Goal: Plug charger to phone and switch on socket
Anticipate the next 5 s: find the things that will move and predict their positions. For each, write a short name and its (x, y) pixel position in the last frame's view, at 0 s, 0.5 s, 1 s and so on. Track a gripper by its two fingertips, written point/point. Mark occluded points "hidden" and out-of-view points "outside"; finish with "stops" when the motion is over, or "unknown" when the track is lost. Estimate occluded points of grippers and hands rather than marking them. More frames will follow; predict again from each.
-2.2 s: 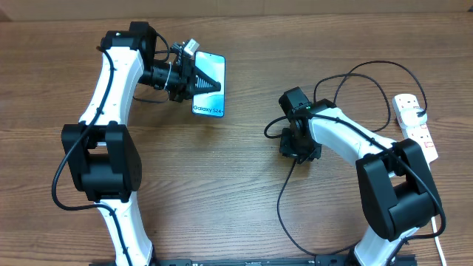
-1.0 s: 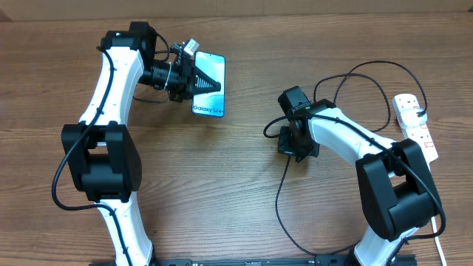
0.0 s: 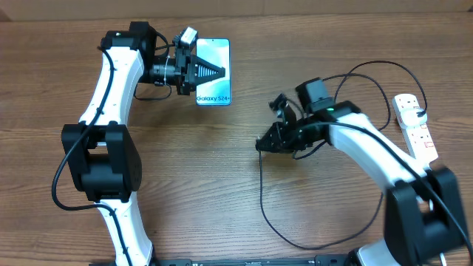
Galaxy S24+ phone: (213, 72) (219, 74) (232, 80) (232, 81) (231, 79) (231, 78) stops
black charging cable plug: (259, 143) (246, 140) (241, 130) (237, 123) (231, 124) (228, 122) stops
robot's left gripper: (223, 73)/(223, 73) (231, 77)/(231, 77) (243, 82)/(243, 82) (243, 82)/(243, 82) (243, 82)/(243, 82) (242, 81)/(242, 81) (240, 79)/(240, 79) stops
robot's right gripper: (258, 146)/(258, 146) (246, 146)/(246, 146) (242, 134)/(242, 134) (237, 128)/(237, 128) (231, 131)/(231, 131) (229, 127)/(229, 127) (228, 125)/(228, 125) stops

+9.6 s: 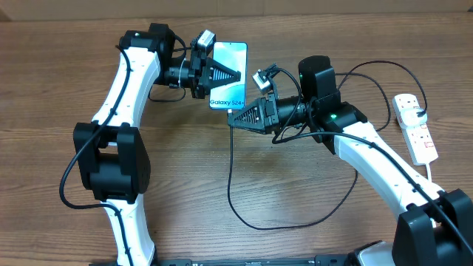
Galaxy S24+ phone: (228, 75) (227, 75) (227, 75) (226, 75) (226, 74) (225, 74) (225, 73) (205, 72) (197, 79) (203, 81) (202, 81)
black charging cable plug: (231, 117) (227, 116) (224, 116) (223, 116) (224, 115) (227, 114) (229, 113) (239, 128) (294, 146) (299, 157) (300, 157)
robot's left gripper: (239, 78)/(239, 78) (239, 77)/(239, 77) (238, 77)/(238, 77) (238, 77)/(238, 76) (237, 76)/(237, 76) (237, 76)/(237, 76) (237, 75)/(237, 75) (213, 76)/(213, 76) (204, 83)/(204, 83) (210, 85)/(210, 85) (210, 86)/(210, 85)
robot's right gripper: (231, 122)/(231, 122) (227, 120)/(227, 120) (224, 121)/(224, 121) (224, 120)/(224, 120) (225, 119)/(225, 119) (234, 113)/(234, 113) (233, 113)/(233, 113) (242, 130)/(242, 130) (296, 141)/(296, 141) (301, 155)/(301, 155) (299, 155)/(302, 155)

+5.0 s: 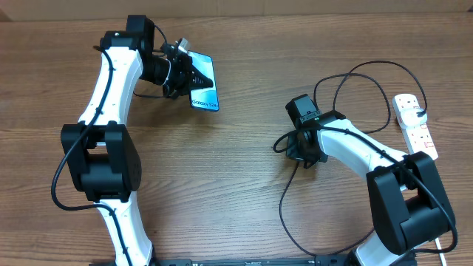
Galaxy S24+ phone: (202, 81) (209, 75) (220, 67) (225, 70) (230, 72) (236, 74) (239, 75) (239, 74) (236, 72) stops
black charging cable plug: (300, 157) (278, 147) (242, 137) (239, 129) (236, 121) (235, 118) (235, 117) (235, 116) (233, 114) (228, 110) (228, 111)
robot's left gripper: (210, 86)/(210, 85) (218, 78)/(218, 78) (232, 69)/(232, 69) (240, 74)/(240, 74) (241, 75)/(241, 75) (249, 78)/(249, 78) (249, 77)/(249, 77) (249, 77)/(249, 77) (246, 75)/(246, 75) stops
robot's right gripper: (299, 155)/(302, 155) (277, 148)/(277, 148) (241, 141)/(241, 141) (235, 131)/(235, 131) (235, 123)/(235, 123) (235, 122)/(235, 122) (236, 121)/(236, 121) (236, 120)/(236, 120) (233, 116)/(233, 116) (229, 111)/(229, 111) (229, 110)/(229, 110)

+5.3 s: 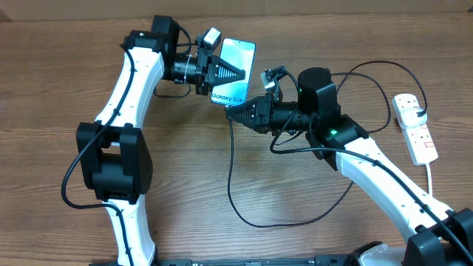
Galaxy S24+ phone: (234, 72) (234, 76) (224, 86) (208, 108) (211, 139) (210, 140) stops
black charging cable plug: (228, 112) (231, 112) (250, 126) (285, 152) (298, 158) (302, 172) (300, 177) (296, 179) (298, 175) (301, 170) (300, 171)
robot's left gripper: (244, 77)/(244, 77) (243, 79)/(243, 79) (235, 91)/(235, 90) (210, 114)/(210, 114) (210, 140)/(211, 140) (209, 143)/(209, 143) stops
robot's right gripper: (230, 113)/(230, 113) (234, 111)/(234, 111) (248, 131)/(248, 131) (288, 148)/(288, 148) (299, 151)/(299, 151) (306, 163)/(306, 163) (302, 166)/(308, 167) (303, 165)/(308, 166) (303, 157)/(303, 157) (298, 161)/(308, 163) (302, 164)/(307, 165)

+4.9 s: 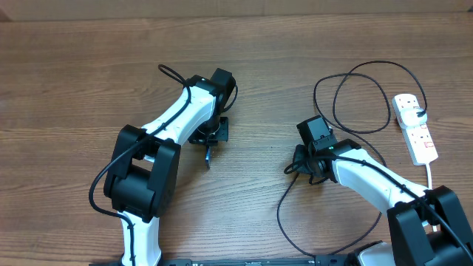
Galaxy S24+ phone: (208, 143) (208, 143) (224, 121) (240, 99) (256, 76) (256, 73) (257, 71) (258, 69) (259, 69) (264, 71) (260, 69)
black charging cable plug: (300, 171) (301, 171) (289, 158) (277, 145) (265, 132) (262, 127) (260, 121) (259, 117) stops
robot's left gripper: (208, 145)/(208, 145) (208, 145)/(208, 145) (242, 135)/(242, 135) (256, 83)/(256, 83) (265, 80)/(265, 79) (267, 74)/(267, 74) (268, 75)/(268, 75) (268, 73)/(268, 73) (270, 73)/(270, 73) (274, 76)/(274, 76) (270, 74)/(270, 74)
robot's right gripper: (301, 163)/(308, 165) (303, 163)/(303, 163) (280, 156)/(280, 156) (268, 156)/(268, 156) (265, 138)/(265, 138) (258, 127)/(258, 127) stops

